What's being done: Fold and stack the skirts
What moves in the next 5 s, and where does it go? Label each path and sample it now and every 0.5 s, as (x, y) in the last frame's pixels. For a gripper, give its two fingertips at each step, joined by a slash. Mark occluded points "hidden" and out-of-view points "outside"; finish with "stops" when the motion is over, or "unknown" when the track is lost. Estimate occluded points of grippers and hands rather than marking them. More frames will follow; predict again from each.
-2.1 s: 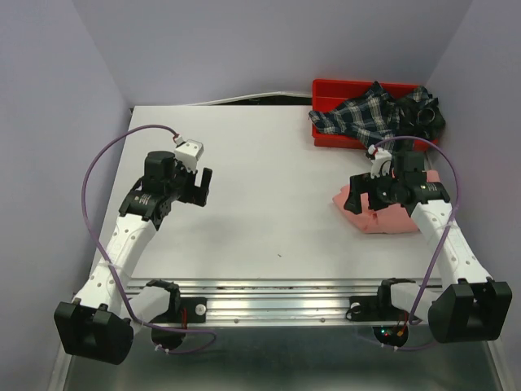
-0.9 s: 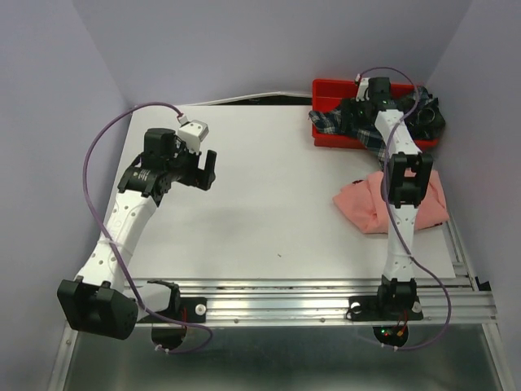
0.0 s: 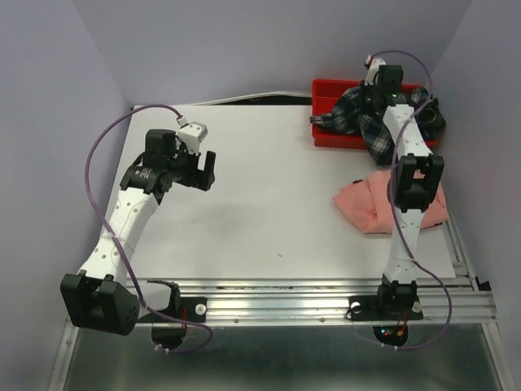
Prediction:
dark plaid skirt: (377, 120) (355, 90) (274, 180) (274, 204) (274, 206) (274, 206) (274, 206) (278, 209) (286, 213) (272, 204) (238, 204)
robot's left gripper: (188, 169)/(214, 178) (158, 140)/(185, 143) (147, 151)/(175, 158) (180, 187)/(198, 204) (187, 174)/(200, 189) (190, 185)/(203, 198) (202, 195)/(213, 201) (224, 188)/(224, 188) (244, 182)/(244, 182) (208, 175)/(208, 175) (183, 191)/(183, 191)
robot's right gripper: (360, 105)/(360, 105) (346, 46)/(346, 46) (268, 152)/(269, 152) (315, 160)/(329, 164) (295, 214)/(304, 199) (298, 210)/(311, 198) (297, 200)/(311, 187) (283, 167)/(299, 155) (239, 180)/(255, 168) (248, 182)/(266, 168) (294, 213)/(308, 198)

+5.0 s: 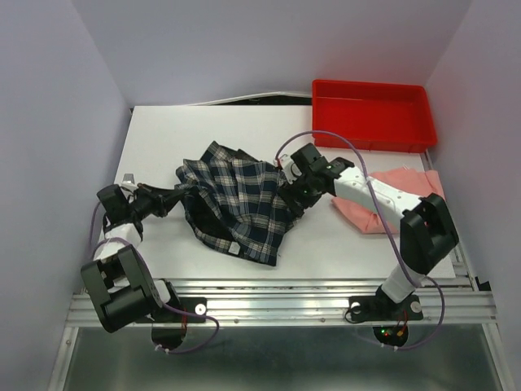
dark plaid skirt: (239, 204) (231, 192) (239, 183) (239, 183) (239, 183) (239, 183) (239, 183) (239, 183) (247, 170) (231, 158) (233, 160)
robot's left gripper: (183, 191)/(183, 191) (170, 194)/(174, 187) (137, 171)/(158, 175) (154, 189)/(170, 206) (153, 190)/(171, 205) (157, 196)/(168, 221) (180, 209)/(177, 235) (189, 208)/(187, 217) (208, 135)/(208, 135) (181, 155)/(181, 155) (184, 154)/(184, 154)
robot's right gripper: (293, 213)/(308, 198) (289, 183)/(294, 180) (304, 175)/(310, 150) (295, 202)/(283, 183) (284, 217)/(271, 204) (289, 199)/(277, 182) (313, 221)/(307, 200) (315, 215)/(311, 193) (315, 216)/(312, 191) (308, 212)/(310, 185) (272, 207)/(270, 179)

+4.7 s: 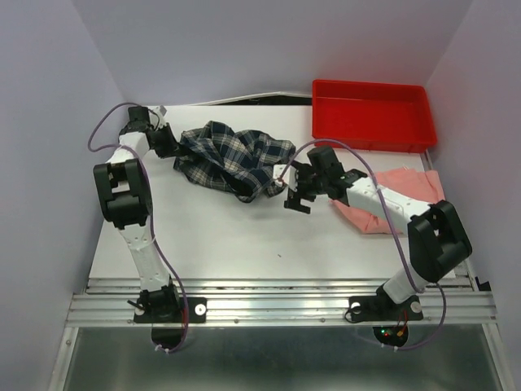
dark plaid skirt: (233, 160) (233, 160) (232, 159) (240, 146) (256, 171) (261, 190) stops
robot's left gripper: (184, 153)/(184, 153) (184, 152)/(184, 152) (181, 149)/(181, 149) (162, 132)/(162, 132) (179, 181)/(179, 181) (187, 189)/(193, 203) (190, 180)/(196, 194) (222, 187)/(222, 199) (220, 186)/(221, 197) (215, 194)/(215, 194) (183, 177)/(183, 177)
robot's right gripper: (289, 205)/(292, 179) (265, 198)/(264, 170) (256, 198)/(254, 185) (284, 109)/(284, 109) (298, 116)/(299, 116) (305, 182)/(305, 182) (304, 183)/(305, 183) stops

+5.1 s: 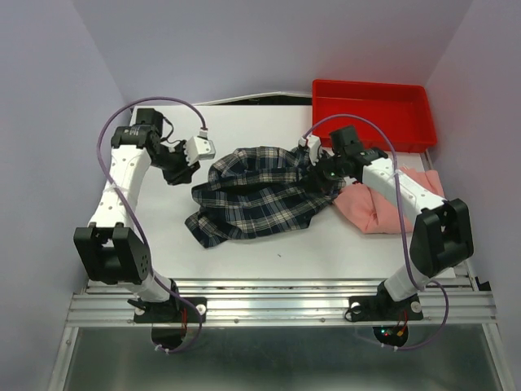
dark plaid skirt: (261, 194) (261, 194) (261, 195) (258, 195) (257, 197) (257, 198) (257, 198) (254, 197) (251, 196) stops
robot's left gripper: (190, 174)/(192, 182) (222, 186)/(222, 201) (223, 197)/(223, 202) (204, 187)/(204, 187) (201, 176)/(203, 179) (162, 156)/(171, 177) (197, 161)/(198, 182) (198, 175)/(198, 175) (190, 177)/(190, 177) stops
robot's right gripper: (306, 189)/(306, 189) (305, 191)/(306, 190) (306, 192)/(306, 191) (305, 193)/(305, 192) (302, 195)/(302, 195) (307, 199)/(307, 198) (308, 200)/(308, 198) (316, 206)/(322, 187) (301, 178)/(311, 159) (285, 186)/(295, 178) (286, 184)/(296, 179)

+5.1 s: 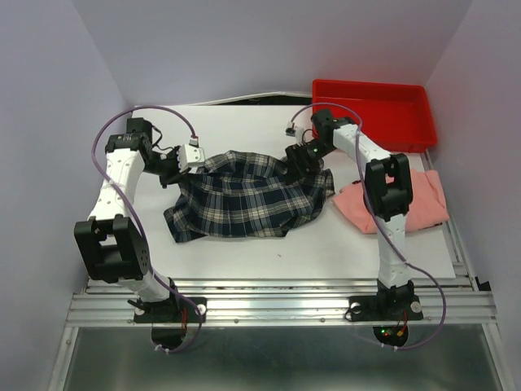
dark plaid skirt: (248, 195) (247, 195) (239, 181) (229, 158) (220, 146) (229, 156) (234, 147) (224, 133) (217, 78) (226, 167) (230, 190)
robot's left gripper: (190, 180)/(190, 180) (187, 180)/(187, 180) (162, 156)/(162, 156) (151, 134)/(151, 134) (188, 121)/(188, 121) (137, 105)/(137, 105) (161, 130)/(161, 130) (153, 97)/(153, 97) (136, 39)/(136, 39) (153, 165)/(167, 192) (150, 171)/(168, 193)
robot's right gripper: (286, 184)/(296, 180) (290, 182)/(291, 182) (300, 140)/(300, 140) (302, 116)/(302, 116) (267, 100)/(267, 100) (298, 75)/(298, 75) (306, 85)/(306, 85) (288, 66)/(288, 66) (286, 36)/(286, 36) (284, 185)/(288, 157) (277, 170)/(284, 144)

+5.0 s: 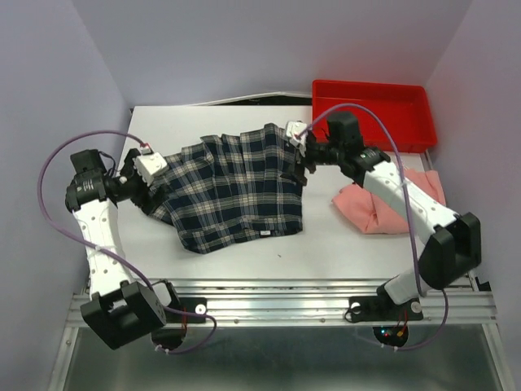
dark plaid skirt: (230, 190) (228, 190) (225, 194) (230, 173) (232, 177) (227, 189) (226, 200) (225, 204) (215, 210) (199, 205) (195, 204)
robot's left gripper: (151, 173)/(169, 196) (143, 193)/(166, 196) (159, 189)/(171, 186) (174, 118)/(189, 120) (135, 129)/(157, 133) (156, 150)/(172, 153) (170, 146)/(180, 151) (197, 144)/(197, 145) (220, 133)/(229, 137) (143, 141)/(158, 141) (149, 194)/(163, 196)
robot's right gripper: (280, 174)/(286, 146) (280, 192)/(287, 180) (289, 214)/(294, 203) (270, 241)/(270, 230) (277, 194)/(282, 184) (258, 245)/(258, 236) (264, 153)/(272, 139) (262, 168)/(267, 159) (258, 234)/(260, 227) (226, 183)/(234, 171) (233, 170)/(240, 159)

